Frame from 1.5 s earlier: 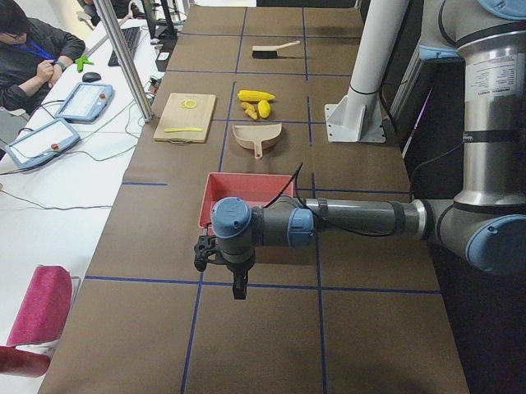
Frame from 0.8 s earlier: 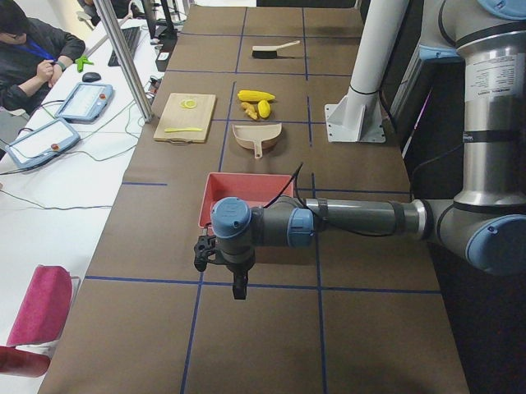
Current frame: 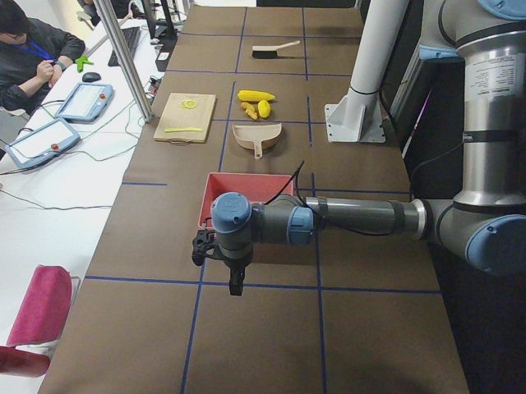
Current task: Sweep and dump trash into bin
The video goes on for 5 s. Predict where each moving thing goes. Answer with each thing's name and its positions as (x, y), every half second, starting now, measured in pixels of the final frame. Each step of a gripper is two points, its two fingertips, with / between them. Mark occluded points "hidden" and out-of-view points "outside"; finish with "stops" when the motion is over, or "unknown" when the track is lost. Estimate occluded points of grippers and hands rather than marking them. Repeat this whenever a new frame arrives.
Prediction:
hand brush with black bristles: (272, 51) (272, 51) (272, 51) (272, 51) (272, 51) (272, 51) (272, 51) (272, 51) (272, 50) (270, 47) (264, 41)
robot's left gripper: (239, 289)/(243, 259) (223, 275)/(232, 247) (209, 237)/(224, 214) (209, 210)/(226, 190) (212, 192)/(229, 174) (216, 185)/(233, 168) (216, 183)/(234, 166) (217, 183)/(234, 167) (217, 183)/(235, 167) (216, 177)/(234, 162) (222, 153)/(242, 141)
robot's right gripper: (264, 4)/outside (262, 2)/outside (256, 2)/outside (256, 14)/(257, 8) (263, 23)/(264, 18) (272, 37)/(274, 32) (283, 47)/(284, 40) (287, 50)/(288, 44) (288, 51)/(288, 47) (286, 48)/(286, 46) (281, 42)/(281, 40)

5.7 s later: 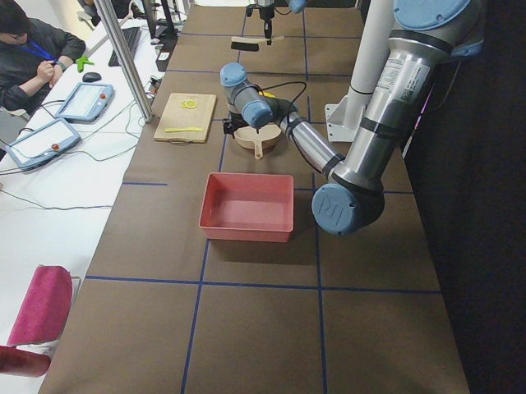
hand brush with black bristles: (253, 43) (252, 45) (250, 47) (249, 48) (249, 48) (249, 48) (250, 48) (252, 51) (257, 58) (262, 66) (264, 77)
robot's left gripper: (235, 137)/(256, 133) (238, 137)/(259, 136) (238, 142)/(259, 141) (246, 146)/(266, 144) (246, 149)/(266, 148) (246, 153)/(266, 152) (251, 157)/(260, 157) (252, 155)/(259, 154) (256, 153)/(264, 153) (257, 150)/(264, 150) (260, 147)/(267, 147)
robot's right gripper: (270, 45)/(271, 43) (267, 48)/(268, 46) (267, 50)/(268, 48) (267, 50)/(268, 48) (267, 50)/(268, 48) (268, 50)/(268, 48) (268, 50)/(268, 48) (269, 51)/(269, 49) (274, 57)/(274, 54) (280, 66)/(280, 64) (283, 78)/(282, 75)

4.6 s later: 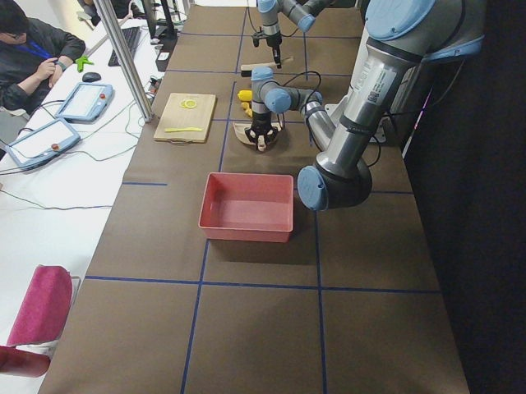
beige dustpan: (257, 134) (259, 132) (259, 130) (259, 128) (258, 127) (257, 123) (255, 115) (253, 107) (244, 124) (236, 141) (228, 157)
hand brush with black bristles: (263, 67) (264, 79) (264, 89) (263, 99) (263, 105) (260, 99) (253, 78) (246, 58) (247, 48) (248, 38) (250, 28)
yellow corn cob: (256, 96) (256, 96) (255, 103) (255, 111) (255, 116) (254, 115) (251, 107) (249, 100) (239, 117) (230, 134) (221, 151)
toy ginger root: (249, 110) (249, 110) (251, 116) (253, 122) (254, 126) (253, 123) (251, 116) (249, 109) (243, 128) (237, 147) (232, 166)
yellow toy potato: hidden hidden hidden hidden (274, 119) (273, 118) hidden hidden hidden hidden (243, 163)
robot's left gripper: (258, 149)/(265, 149) (261, 147)/(268, 147) (262, 148)/(269, 148) (263, 149)/(270, 149) (259, 148)/(266, 147) (258, 145)/(265, 145) (261, 140)/(268, 139) (258, 128)/(265, 127) (247, 124)/(255, 122) (248, 154)/(256, 151) (253, 191)/(262, 187)
robot's right gripper: (281, 68)/(281, 65) (282, 80)/(282, 77) (280, 92)/(280, 89) (282, 101)/(281, 98) (287, 106)/(286, 103) (284, 101)/(283, 98) (273, 80)/(273, 78) (266, 60)/(266, 58) (260, 48)/(260, 46) (262, 37)/(262, 35) (268, 31)/(268, 29)

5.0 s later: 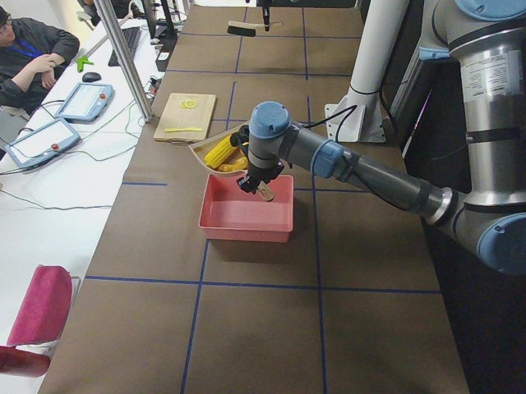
beige dustpan: (228, 158) (227, 183) (226, 207) (227, 216) (230, 209) (230, 204) (228, 202) (228, 201) (227, 201) (227, 200) (225, 193)
hand brush with black bristles: (250, 28) (253, 28) (256, 29) (260, 31) (264, 35) (268, 38) (271, 40) (271, 42) (272, 45) (272, 47) (273, 49)
yellow corn cob: (221, 151) (222, 173) (224, 196) (226, 205) (229, 201) (231, 198) stops
toy ginger root: (232, 167) (231, 188) (230, 209) (230, 219) hidden hidden hidden (235, 209) stops
yellow toy potato: (243, 163) (244, 180) (245, 197) (247, 204) (250, 201) (255, 197) (261, 195) stops
robot's left gripper: (254, 192)/(263, 187) (255, 223)/(264, 218) (250, 239)/(260, 236) (251, 242)/(261, 240) (252, 225)/(262, 225) (249, 220)/(259, 220) (246, 217)/(257, 217) (246, 217)/(256, 217) (246, 218)/(256, 218) (245, 217)/(255, 217) (243, 214)/(254, 214)
robot's right gripper: (268, 31)/(268, 29) (271, 31)/(271, 28) (274, 30)/(274, 28) (276, 32)/(276, 29) (281, 34)/(281, 32) (285, 37)/(285, 35) (286, 39)/(287, 37) (287, 40)/(288, 38) (289, 42)/(289, 40) (289, 43)/(290, 39) (286, 43)/(287, 35)

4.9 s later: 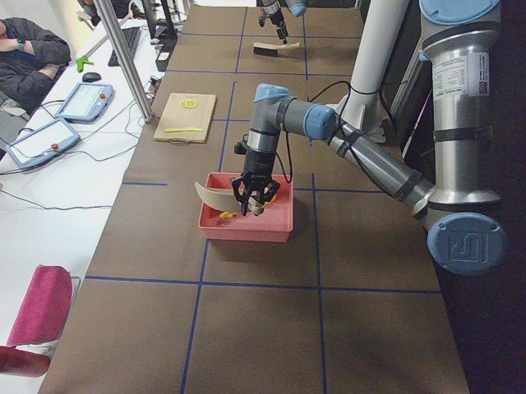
beige dustpan: (226, 199) (221, 174) (222, 151) (237, 131) (248, 128) (256, 133) (258, 136) stops
robot's left gripper: (244, 216)/(254, 216) (237, 203)/(248, 204) (234, 164)/(244, 164) (242, 145)/(251, 144) (246, 145)/(254, 145) (250, 151)/(257, 151) (252, 156)/(260, 156) (253, 154)/(261, 154) (250, 151)/(266, 151) (243, 143)/(263, 141) (218, 139)/(238, 132)
robot's right gripper: (287, 43)/(288, 36) (274, 37)/(275, 29) (259, 19)/(261, 13) (255, 16)/(257, 10) stops

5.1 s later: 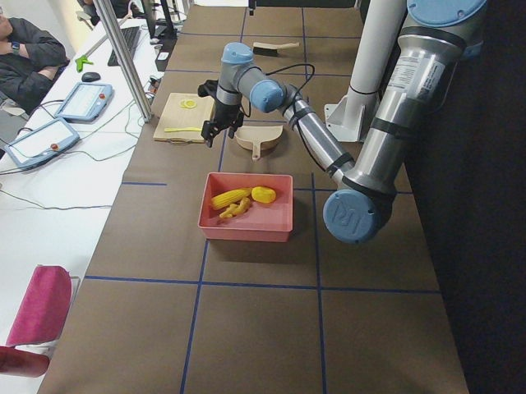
robot's left gripper: (210, 148)/(229, 140) (206, 185)/(224, 173) (206, 216)/(221, 198) (216, 255)/(224, 230) (222, 281)/(227, 253) (223, 290)/(226, 262) (227, 281)/(230, 252) (229, 278)/(233, 249) stops
robot's right gripper: (253, 16)/(255, 10) (252, 15)/(254, 9) (252, 15)/(254, 9) (252, 14)/(254, 8) (252, 14)/(254, 8) (253, 15)/(254, 9) (253, 15)/(255, 9) (253, 15)/(255, 9) (253, 11)/(255, 6) (262, 8)/(263, 2) (268, 6)/(268, 0)

